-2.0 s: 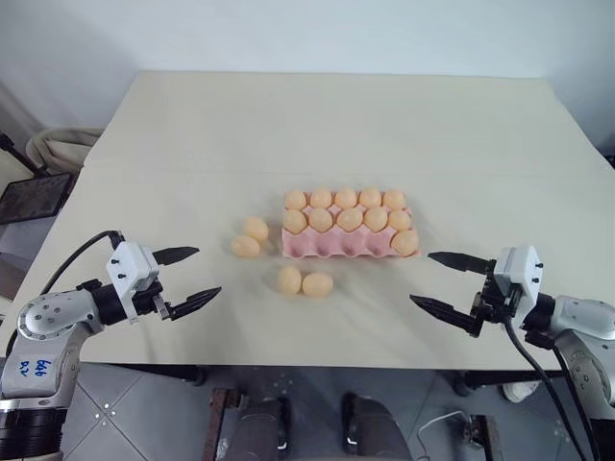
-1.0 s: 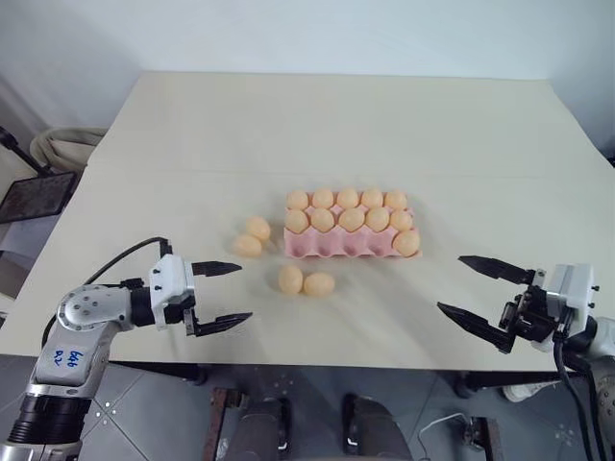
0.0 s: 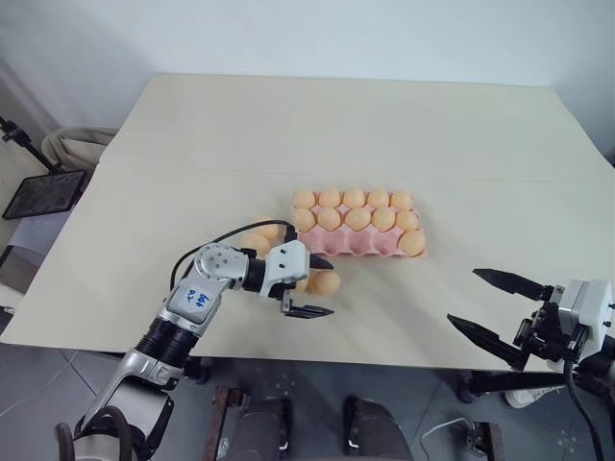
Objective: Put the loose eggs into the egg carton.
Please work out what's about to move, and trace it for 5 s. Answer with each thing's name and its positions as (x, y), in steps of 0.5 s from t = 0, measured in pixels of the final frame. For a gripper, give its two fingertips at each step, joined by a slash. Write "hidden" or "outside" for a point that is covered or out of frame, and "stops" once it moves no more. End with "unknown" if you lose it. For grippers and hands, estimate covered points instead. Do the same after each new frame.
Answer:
brown egg: (325, 282) (329, 282) (356, 251) (385, 234) (386, 240) (383, 243) stops
brown egg: (297, 279) (303, 278) (311, 275) (318, 275) (312, 275) (280, 277) (251, 280) (229, 278) (237, 262) (244, 245) (276, 237)
left gripper: (334, 267)/(334, 311) (341, 270)/(342, 294) (367, 239)/(371, 258) (395, 220)/(399, 237) (376, 229)/(382, 267) (306, 244)/(316, 287) (233, 266)/(247, 308) (190, 278)/(209, 319) (220, 257)/(235, 289) (250, 236)/(260, 260) (293, 223)/(299, 244)
right gripper: (472, 271)/(447, 315) (472, 264)/(444, 308) (470, 259)/(441, 303) (469, 259)/(439, 303) (464, 259)/(433, 302) (458, 259)/(431, 303) (454, 262)/(434, 309) (454, 267)/(438, 314) (459, 266)/(441, 314) (464, 265)/(444, 313) (469, 268)/(447, 315)

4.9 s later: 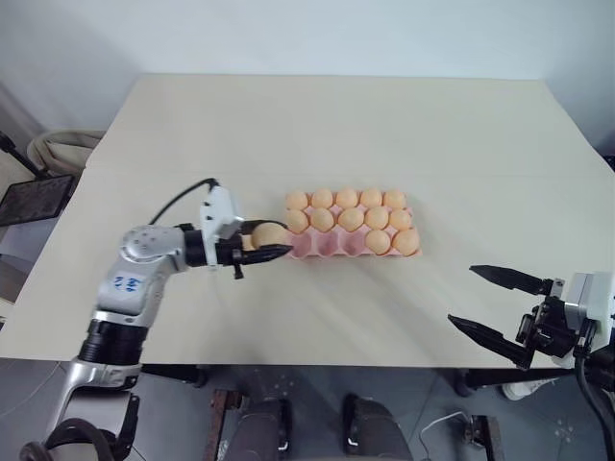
brown egg: (269, 237) (302, 238) (334, 239) (358, 239) (357, 239) (355, 239) (355, 240) (354, 240) (358, 240) (356, 238) (352, 236)
brown egg: (246, 247) (249, 246) (251, 246) (251, 246) (250, 246) (248, 247) (247, 248) (245, 248) (267, 237) (313, 235) (323, 235)
left gripper: (287, 227)/(293, 247) (315, 206)/(322, 234) (343, 186)/(351, 221) (340, 156)/(352, 199) (285, 191)/(302, 231) (230, 226)/(252, 263) (232, 235)/(254, 265) (243, 235)/(263, 255) (267, 226)/(283, 247) (314, 218)/(326, 247) (322, 205)/(331, 244)
right gripper: (469, 268)/(448, 315) (471, 269)/(446, 315) (472, 269)/(444, 316) (471, 268)/(442, 314) (459, 264)/(436, 311) (447, 259)/(429, 308) (451, 259)/(432, 308) (443, 261)/(422, 314) (448, 261)/(426, 313) (471, 264)/(445, 311) (470, 260)/(443, 309)

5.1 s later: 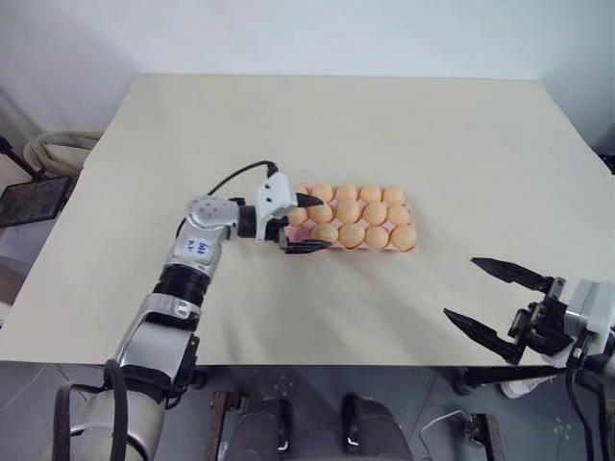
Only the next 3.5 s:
brown egg: (258, 230) (260, 230) (260, 230) (256, 228) (257, 221) (272, 226) (287, 231) (296, 234)
left gripper: (324, 203)/(332, 244) (216, 228)/(236, 262) (232, 221)/(256, 253) (251, 216)/(269, 239) (262, 211)/(276, 231) (235, 231)/(252, 257) (207, 252)/(228, 284) (192, 265)/(215, 302)
right gripper: (470, 259)/(443, 309) (415, 247)/(404, 304) (439, 256)/(428, 311) (445, 259)/(429, 313) (450, 258)/(430, 310) (453, 251)/(434, 302) (457, 245)/(438, 293) (458, 243)/(440, 291)

